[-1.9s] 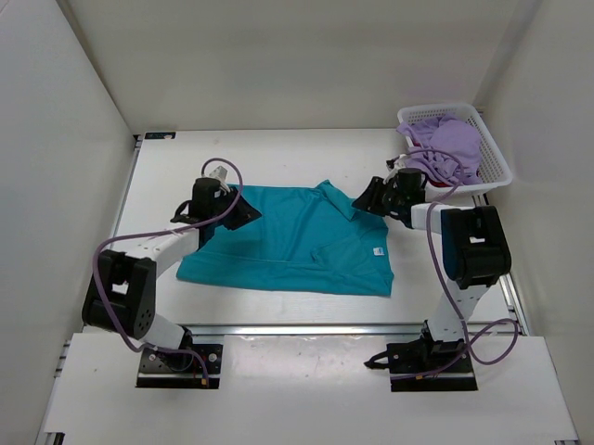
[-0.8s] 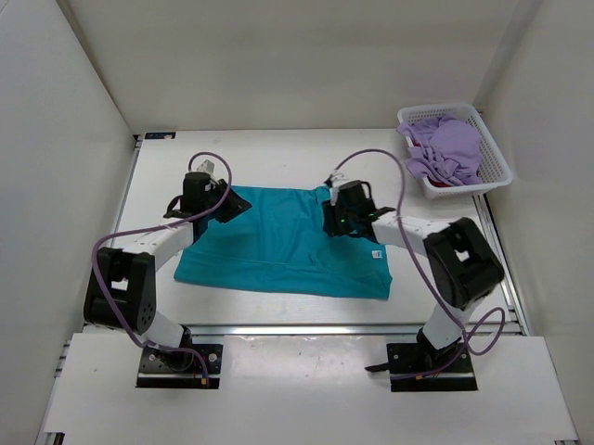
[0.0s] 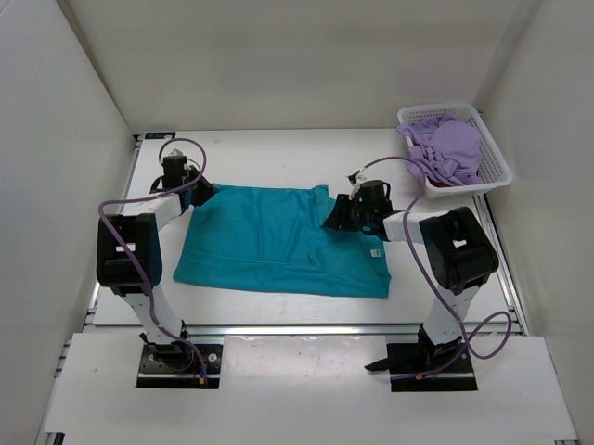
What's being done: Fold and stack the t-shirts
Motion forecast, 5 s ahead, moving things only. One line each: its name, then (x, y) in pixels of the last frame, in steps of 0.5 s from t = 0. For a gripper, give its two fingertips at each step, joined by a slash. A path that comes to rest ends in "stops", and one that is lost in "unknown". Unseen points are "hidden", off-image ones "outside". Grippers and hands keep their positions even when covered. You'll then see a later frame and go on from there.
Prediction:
teal t-shirt: (281, 242) (279, 239) (279, 239) (279, 239) (282, 237) (282, 237) (282, 237) (279, 246) (278, 254) (280, 259) (281, 261)
robot's left gripper: (211, 193)/(216, 189) (199, 185)/(205, 180) (197, 186)/(202, 181) (195, 189)/(201, 184) (192, 192)/(203, 184) (197, 185)/(206, 180) (200, 186)/(200, 186) (184, 188)/(184, 188) (182, 209)/(182, 209) (177, 242)/(184, 235) (222, 222)/(229, 217)
robot's right gripper: (324, 224)/(330, 224) (319, 222)/(324, 222) (316, 219)/(321, 220) (319, 218)/(319, 218) (346, 170)/(346, 170) (349, 175)/(349, 175) (347, 176)/(347, 176) (350, 209)/(350, 209) (367, 239)/(367, 239) (369, 273)/(369, 273) (365, 262)/(365, 262)

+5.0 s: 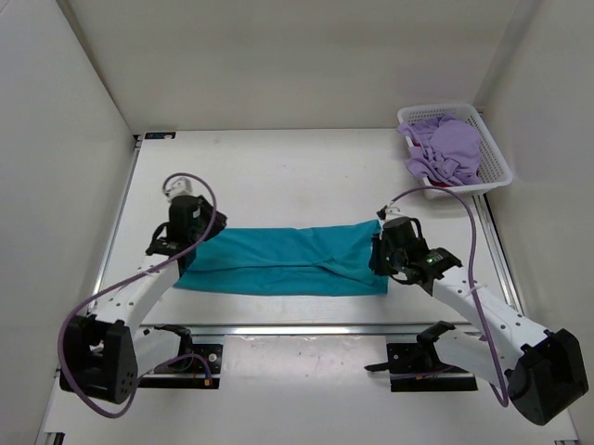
robot's left gripper: (215, 221)/(223, 216) (227, 248)/(234, 243) (238, 246)/(245, 242) (245, 246)/(251, 242) (247, 245)/(253, 242) (251, 246)/(258, 243) (262, 245)/(269, 242) (290, 251)/(297, 249) (283, 259)/(290, 256) (270, 243)/(275, 238) (284, 246)/(290, 242)
robot's right gripper: (368, 265)/(368, 265) (325, 251)/(334, 249) (319, 262)/(323, 260) (325, 266)/(332, 263) (327, 272)/(328, 272) (319, 279)/(321, 279) (327, 265)/(329, 265) (371, 236)/(379, 239) (370, 234)/(372, 235) (384, 215)/(384, 215) (337, 238)/(339, 238)

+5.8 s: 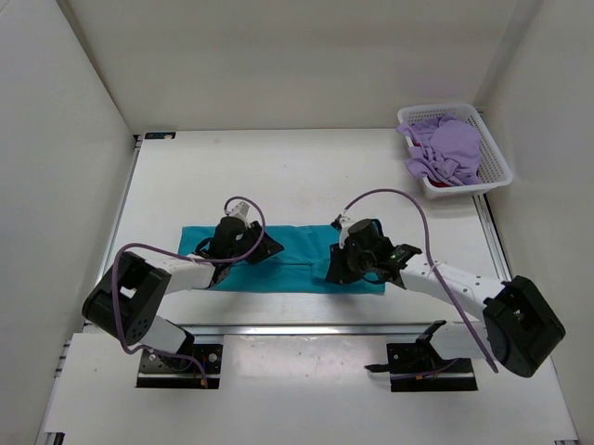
teal t-shirt: (281, 258) (281, 258) (281, 258) (281, 258) (283, 258) (280, 249) (268, 225) (266, 213) (275, 214) (287, 216) (303, 218)
robot's left gripper: (277, 251)/(283, 247) (298, 253)/(305, 251) (318, 262)/(325, 261) (318, 275)/(324, 275) (308, 282)/(315, 282) (312, 271)/(313, 271) (296, 264)/(297, 264) (274, 239)/(274, 239) (257, 218)/(262, 217) (256, 225)/(261, 224) (266, 279)/(278, 278)
robot's right gripper: (327, 279)/(328, 278) (343, 275)/(343, 275) (338, 297)/(339, 297) (354, 281)/(354, 281) (363, 277)/(363, 277) (345, 261)/(345, 261) (323, 158)/(323, 158) (303, 215)/(303, 215) (278, 253)/(283, 253) (285, 243)/(285, 243) (345, 245)/(353, 247)

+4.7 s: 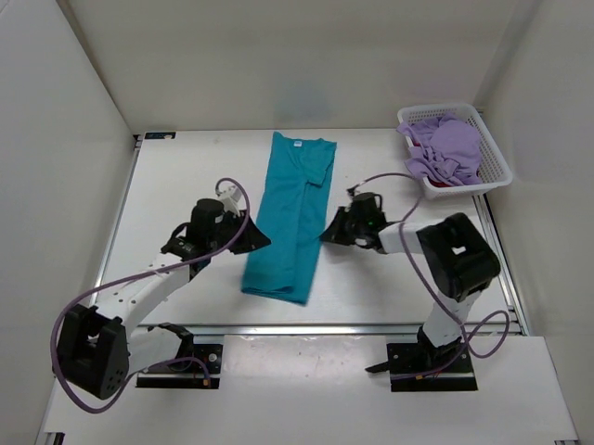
teal t-shirt: (291, 217) (311, 218) (311, 218) (312, 222) (311, 221) (311, 213) (311, 201) stops
robot's left gripper: (265, 242)/(270, 241) (267, 289)/(280, 288) (287, 288)/(299, 287) (290, 290)/(290, 290) (279, 304)/(279, 304) (281, 244)/(281, 244) (281, 207)/(281, 206) (275, 199)/(287, 190) (295, 227)/(301, 224) (291, 240)/(296, 237) (287, 246)/(293, 243)
robot's right gripper: (320, 238)/(320, 238) (347, 264)/(354, 265) (351, 288)/(355, 289) (353, 296)/(353, 296) (344, 316)/(344, 316) (350, 246)/(350, 246) (345, 200)/(345, 200) (343, 197)/(349, 198) (324, 196)/(324, 196) (312, 219)/(312, 219) (314, 177)/(314, 177)

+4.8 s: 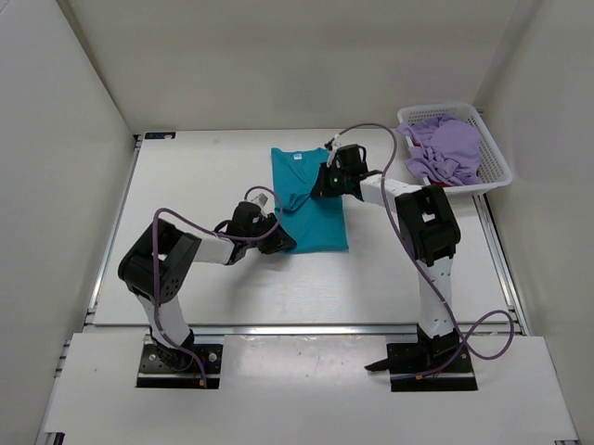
teal t-shirt: (309, 200) (307, 202) (307, 202) (306, 202) (306, 202) (306, 202) (306, 214) (305, 232) (310, 228) (315, 202) (313, 187)
robot's left gripper: (290, 245)/(295, 242) (278, 241)/(286, 237) (288, 210)/(291, 207) (273, 200)/(276, 196) (273, 229)/(284, 223) (265, 250)/(274, 246) (274, 250)/(274, 250) (263, 273)/(263, 273) (267, 244)/(267, 244) (278, 181)/(278, 181) (261, 166)/(270, 158)
robot's right gripper: (311, 193)/(311, 193) (327, 204)/(327, 204) (325, 240)/(325, 240) (328, 248)/(328, 248) (337, 242)/(344, 243) (339, 252)/(345, 253) (339, 252)/(339, 252) (338, 285)/(338, 285) (347, 252)/(347, 252) (351, 177)/(351, 177) (341, 159)/(349, 162)

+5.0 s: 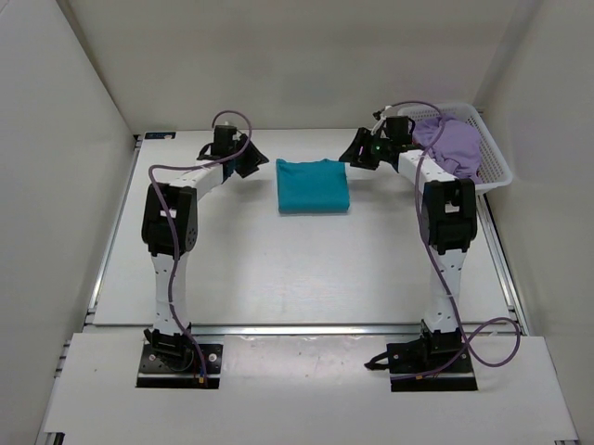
teal t-shirt: (313, 186) (313, 186) (304, 179) (224, 166) (161, 162) (157, 164) stops
lavender t-shirt: (445, 151) (445, 151) (445, 151) (445, 151) (445, 151) (445, 151) (445, 151) (445, 151) (443, 151) (415, 146) (382, 141)
robot's left gripper: (258, 168)/(269, 159) (272, 191)/(286, 181) (292, 178)/(292, 178) (171, 178)/(171, 177) (167, 185)/(167, 182) (156, 192)/(161, 167) (213, 178)/(229, 158) (297, 264)/(306, 264) (302, 271)/(313, 272) (308, 262)/(319, 263) (263, 232)/(272, 227)
robot's right gripper: (341, 159)/(349, 162) (346, 180)/(355, 182) (339, 227)/(347, 228) (336, 243)/(344, 244) (336, 242)/(345, 242) (344, 242)/(356, 244) (383, 185)/(384, 185) (441, 157)/(455, 165) (435, 160)/(436, 161) (453, 102)/(453, 102) (377, 65)/(377, 65)

